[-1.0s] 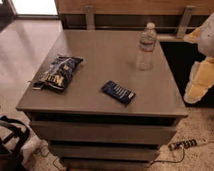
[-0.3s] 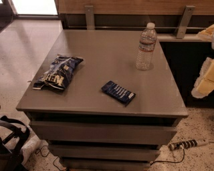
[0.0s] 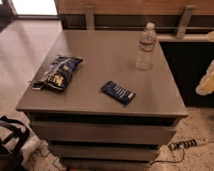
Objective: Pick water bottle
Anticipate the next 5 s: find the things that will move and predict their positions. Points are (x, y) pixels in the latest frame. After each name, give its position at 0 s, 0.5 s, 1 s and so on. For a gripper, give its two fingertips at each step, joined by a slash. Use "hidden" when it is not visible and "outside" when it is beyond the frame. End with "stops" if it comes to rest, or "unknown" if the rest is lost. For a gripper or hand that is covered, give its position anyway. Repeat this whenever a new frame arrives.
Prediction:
robot gripper: (199, 92)/(206, 37) (198, 80)/(213, 31) (190, 65)/(210, 25) (180, 63)/(198, 27) (170, 61)/(186, 28) (161, 59)/(175, 29) (155, 57)/(169, 29) (149, 56)/(162, 28) (144, 53)/(155, 29) (143, 47)/(151, 33) (141, 45)/(149, 34)

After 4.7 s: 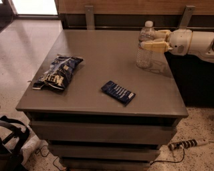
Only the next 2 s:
clear plastic water bottle: (146, 46) (145, 46) (144, 47) (144, 41) (144, 32)
robot gripper: (142, 45)/(149, 34) (141, 45)/(148, 34) (140, 45)/(147, 35) (140, 40)/(147, 29) (140, 33)/(147, 20)

